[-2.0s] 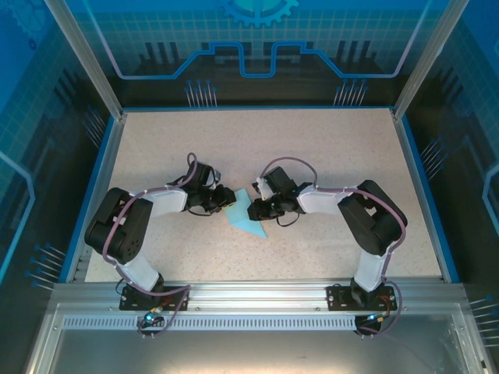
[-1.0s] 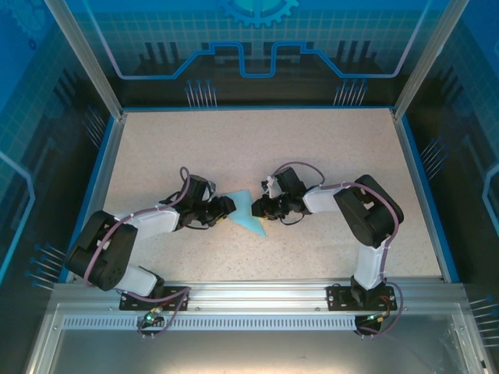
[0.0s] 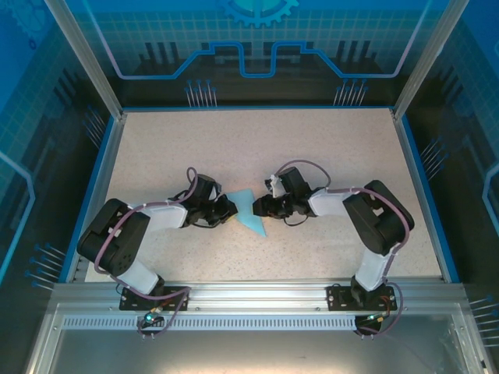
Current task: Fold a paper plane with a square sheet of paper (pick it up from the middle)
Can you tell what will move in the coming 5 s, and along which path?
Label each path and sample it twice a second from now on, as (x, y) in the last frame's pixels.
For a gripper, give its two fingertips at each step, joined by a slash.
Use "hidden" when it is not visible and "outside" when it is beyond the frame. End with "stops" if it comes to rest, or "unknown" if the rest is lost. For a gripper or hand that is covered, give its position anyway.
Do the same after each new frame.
robot's left gripper: (236, 213)/(237, 213) (238, 212)/(239, 211) (239, 210)/(239, 210) (238, 211)/(239, 210) (230, 211)/(239, 204) (210, 201)/(225, 188) (213, 204)/(227, 193) (223, 206)/(233, 198) (231, 210)/(239, 205) (238, 211)/(243, 207) (244, 208)/(247, 206)
robot's right gripper: (252, 212)/(260, 213) (246, 217)/(260, 205) (245, 227)/(253, 214) (245, 219)/(248, 214) (245, 218)/(245, 218) (249, 212)/(249, 212) (252, 212)/(252, 212) (252, 215)/(252, 215) (253, 214)/(253, 214) (253, 211)/(253, 211) (252, 210)/(253, 210)

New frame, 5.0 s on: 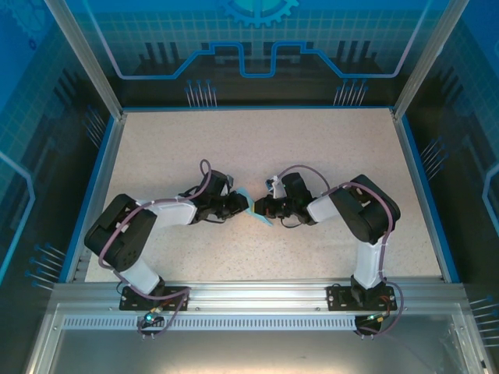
robot's right gripper: (252, 210)/(253, 210) (252, 209)/(252, 209) (252, 209)/(252, 209) (251, 208)/(252, 209) (252, 207)/(255, 208) (260, 211)/(267, 210) (256, 211)/(261, 210) (257, 214)/(259, 213) (254, 212)/(254, 212) stops

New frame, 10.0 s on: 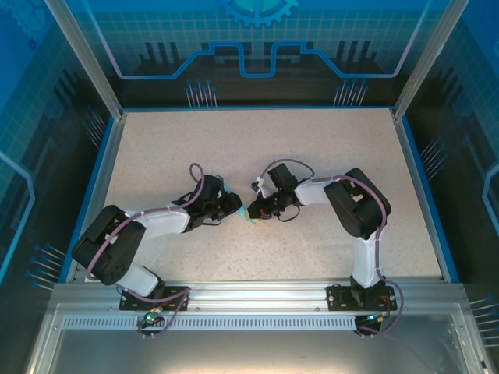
robot's right gripper: (247, 218)/(247, 218) (247, 217)/(247, 217) (247, 217)/(247, 217) (249, 208)/(252, 208) (249, 217)/(250, 217) (251, 217)/(252, 217) (249, 218)/(250, 218) (252, 219)/(252, 218) (251, 221)/(251, 220) (251, 219)/(252, 219) (253, 225)/(253, 225)

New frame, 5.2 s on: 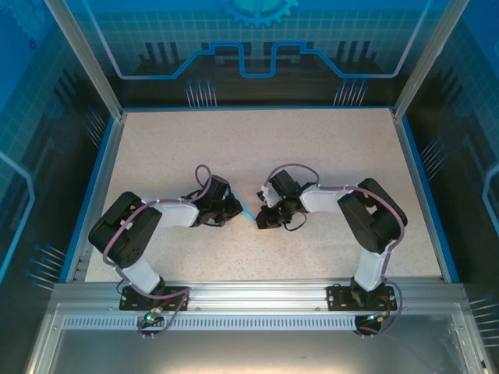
light blue folded paper: (232, 201) (232, 201) (232, 200) (232, 200) (232, 200) (232, 200) (234, 200) (236, 200) (238, 202) (239, 203) (254, 203)
robot's left gripper: (238, 210)/(239, 210) (238, 210)/(239, 209) (237, 210)/(239, 208) (226, 201)/(228, 200) (218, 194)/(220, 193) (203, 191)/(206, 189) (195, 185)/(208, 177) (220, 195)/(237, 191) (227, 203)/(235, 200) (228, 208)/(230, 207) (248, 205)/(248, 205)
robot's right gripper: (258, 227)/(258, 227) (247, 215)/(247, 214) (248, 219)/(249, 219) (248, 219)/(249, 219) (248, 219)/(249, 219) (248, 219)/(249, 219) (251, 196)/(265, 194) (283, 200)/(305, 202) stops

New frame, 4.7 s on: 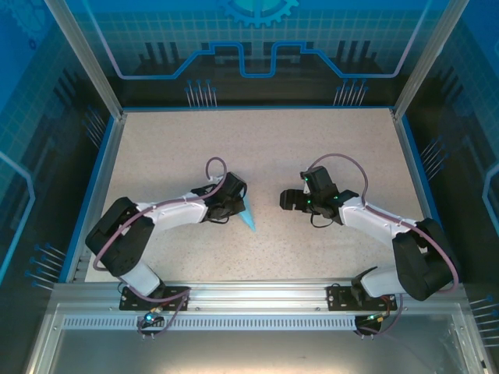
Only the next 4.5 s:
light blue folded paper: (240, 204) (264, 203) (261, 203) (255, 204) (249, 205) (247, 205) (246, 205) (249, 197) (252, 184) (256, 171)
robot's left gripper: (235, 205)/(235, 205) (256, 205)/(256, 205) (254, 205)/(254, 205) (242, 209)/(246, 208) (238, 211)/(241, 210) (237, 211)/(241, 210) (233, 207)/(237, 205) (230, 210)/(234, 208) (211, 212)/(222, 207) (190, 212)/(209, 204)
robot's right gripper: (284, 200)/(305, 202) (283, 199)/(303, 201) (280, 202)/(295, 202) (257, 212)/(270, 209) (247, 216)/(258, 212) (248, 217)/(254, 215) (251, 216)/(256, 215) (252, 217)/(256, 216) (261, 198)/(261, 198) (264, 176)/(266, 176)

